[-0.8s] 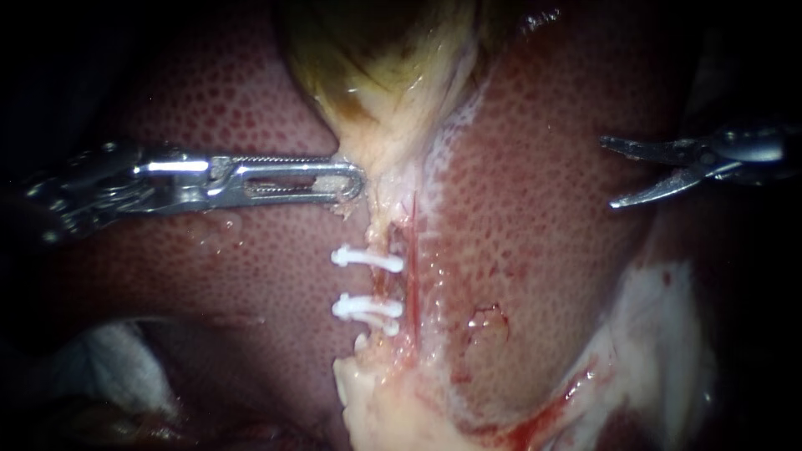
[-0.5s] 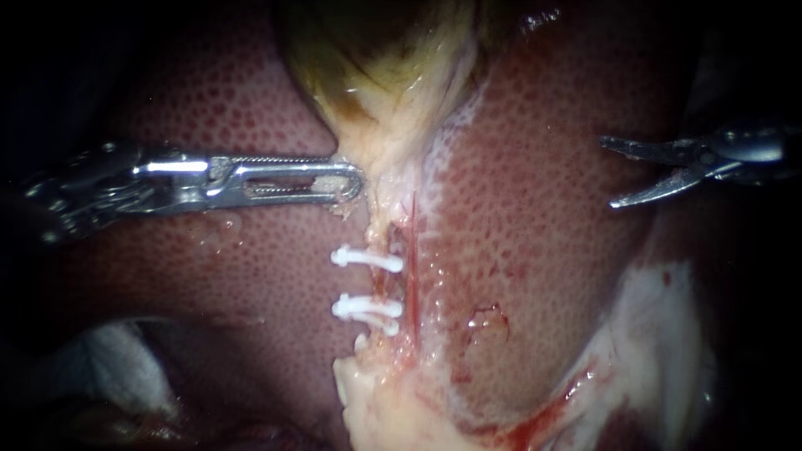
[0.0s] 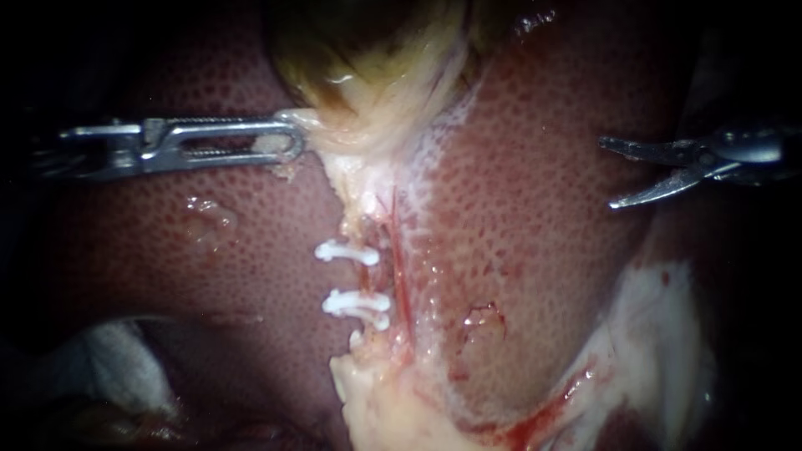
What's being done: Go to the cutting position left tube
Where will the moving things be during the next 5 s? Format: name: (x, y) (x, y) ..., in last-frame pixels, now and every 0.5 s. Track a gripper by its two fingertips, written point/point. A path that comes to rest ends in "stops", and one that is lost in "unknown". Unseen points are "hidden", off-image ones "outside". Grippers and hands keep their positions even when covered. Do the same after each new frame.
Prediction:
tube with white clips: (362, 278) (337, 267) (339, 268) (341, 270) (343, 273) (345, 274) (347, 276) (348, 279) stops
left gripper: (303, 133)/(301, 143) (267, 105)/(264, 115) (269, 108)/(266, 118) (272, 114)/(269, 124) (274, 121)/(272, 130) (276, 125)/(273, 134) (282, 131)/(280, 139) (289, 136)/(287, 145) (295, 142)/(292, 151) stops
right gripper: (599, 140)/(609, 204) (599, 142)/(609, 205) (558, 167)/(568, 232) (490, 194)/(495, 257) (414, 222)/(414, 282) (359, 248)/(357, 304) (344, 260)/(342, 314) (329, 270)/(326, 322) (309, 274)/(310, 325) (301, 270)/(301, 317) (298, 265)/(297, 310)

